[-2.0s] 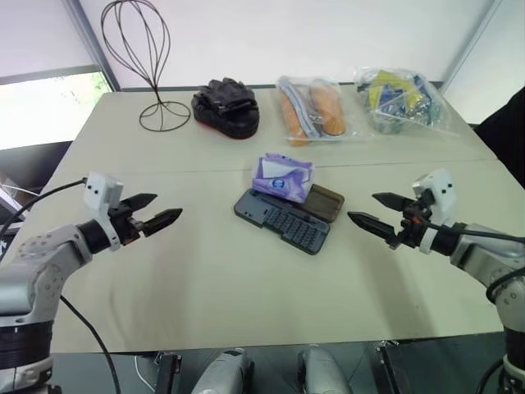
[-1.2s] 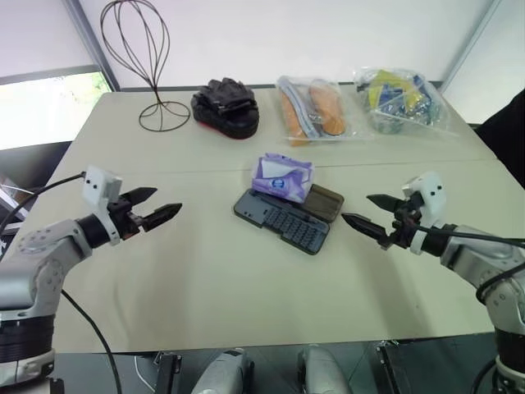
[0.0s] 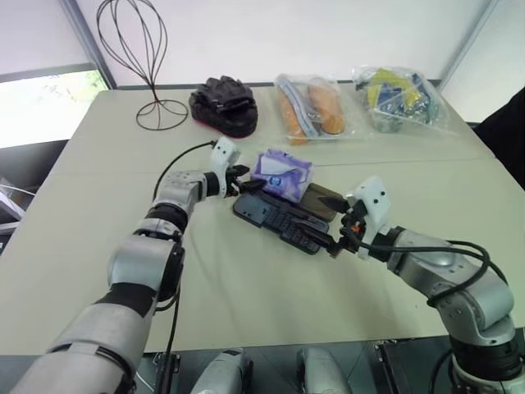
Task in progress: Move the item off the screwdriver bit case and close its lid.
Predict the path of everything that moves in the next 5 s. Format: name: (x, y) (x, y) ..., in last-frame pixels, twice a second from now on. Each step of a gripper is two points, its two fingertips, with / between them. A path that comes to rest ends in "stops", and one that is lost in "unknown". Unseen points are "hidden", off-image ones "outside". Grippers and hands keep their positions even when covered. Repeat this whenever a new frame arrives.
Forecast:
purple wipes pack: (282, 175) (290, 177) (291, 177) (294, 178) (282, 167) (206, 145) (120, 150) (106, 181) stops
left gripper: (250, 169)/(267, 181) (259, 170)/(262, 173) (256, 159)/(271, 171) (262, 163)/(275, 178) (256, 153)/(258, 161) (182, 128)/(185, 131) (99, 138)/(104, 143) (89, 176)/(96, 185) (135, 132)/(167, 154) (217, 175)/(229, 199) (219, 178)/(231, 205)
right gripper: (317, 198)/(294, 223) (320, 198)/(295, 222) (321, 200)/(297, 223) (323, 202)/(298, 224) (324, 200)/(300, 224) (321, 199)/(296, 223) (316, 198)/(291, 220) (313, 195)/(290, 217) (316, 192)/(292, 216) (365, 175)/(336, 192) (342, 179)/(324, 191)

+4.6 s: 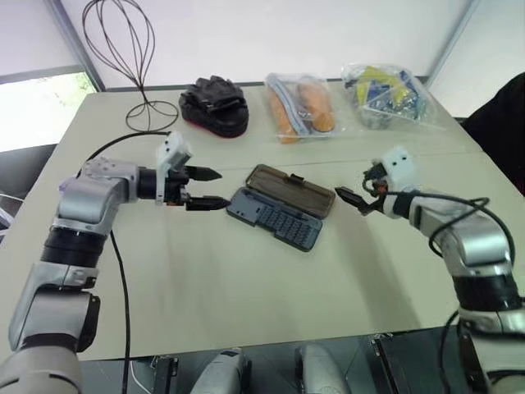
dark screwdriver bit case with hinged lid: (286, 209) (282, 207) (278, 212) (278, 245) (276, 253) (276, 252) (278, 251) (282, 251) (282, 251) (279, 253) (275, 245)
left gripper: (222, 176)/(231, 203) (219, 178)/(231, 206) (214, 184)/(228, 212) (203, 199)/(218, 227) (205, 212)/(218, 241) (211, 214)/(224, 242) (235, 242)/(241, 261) (244, 271)/(245, 275) (246, 270)/(247, 273) (244, 268)/(244, 272) (243, 265)/(244, 268)
right gripper: (363, 172)/(335, 189) (336, 181)/(322, 192) (313, 191)/(311, 197) (305, 209)/(306, 212) (295, 207)/(297, 217) (300, 179)/(297, 216) (317, 164)/(301, 199) (309, 176)/(295, 208) (299, 192)/(290, 219) (295, 211)/(294, 216) (291, 198)/(292, 202)

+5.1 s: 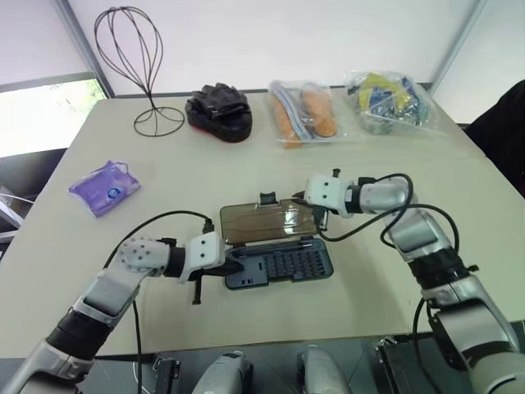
left gripper: (243, 265)/(244, 268) (249, 257)/(250, 261) (250, 238)/(250, 242) (241, 203)/(241, 207) (245, 208)/(244, 211) (249, 231)/(249, 235) (254, 238)/(253, 241) (267, 226)/(265, 229) (274, 222)/(272, 225) (273, 230)/(271, 233) (272, 230)/(270, 233)
right gripper: (292, 195)/(292, 200) (294, 194)/(295, 198) (294, 193)/(296, 196) (294, 192)/(295, 195) (316, 170)/(306, 191) (351, 140)/(327, 176) (319, 185)/(304, 210) (284, 239)/(279, 251) (264, 273)/(264, 276) stops

